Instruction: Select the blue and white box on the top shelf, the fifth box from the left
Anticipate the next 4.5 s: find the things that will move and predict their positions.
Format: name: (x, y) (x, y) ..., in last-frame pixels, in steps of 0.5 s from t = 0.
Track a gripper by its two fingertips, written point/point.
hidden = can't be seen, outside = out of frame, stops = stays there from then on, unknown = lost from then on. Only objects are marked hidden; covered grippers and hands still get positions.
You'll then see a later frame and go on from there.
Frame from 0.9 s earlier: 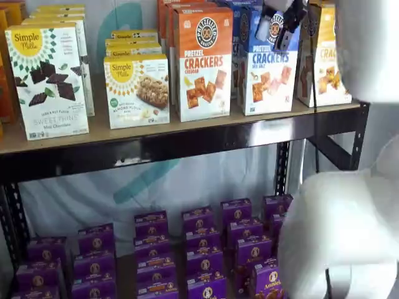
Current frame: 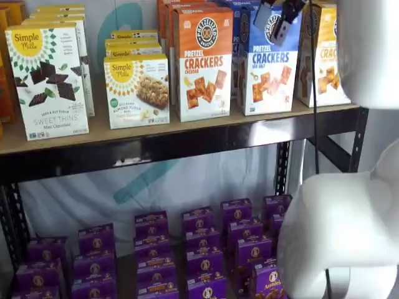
robot gripper: (258, 27)/(276, 44) (256, 9)/(268, 23) (260, 6)/(268, 15) (265, 14)/(271, 19) (266, 21)/(272, 26) (267, 28)/(273, 33) (267, 33)/(275, 37) (266, 36)/(276, 39) (267, 35)/(277, 38) (269, 33)/(279, 36)

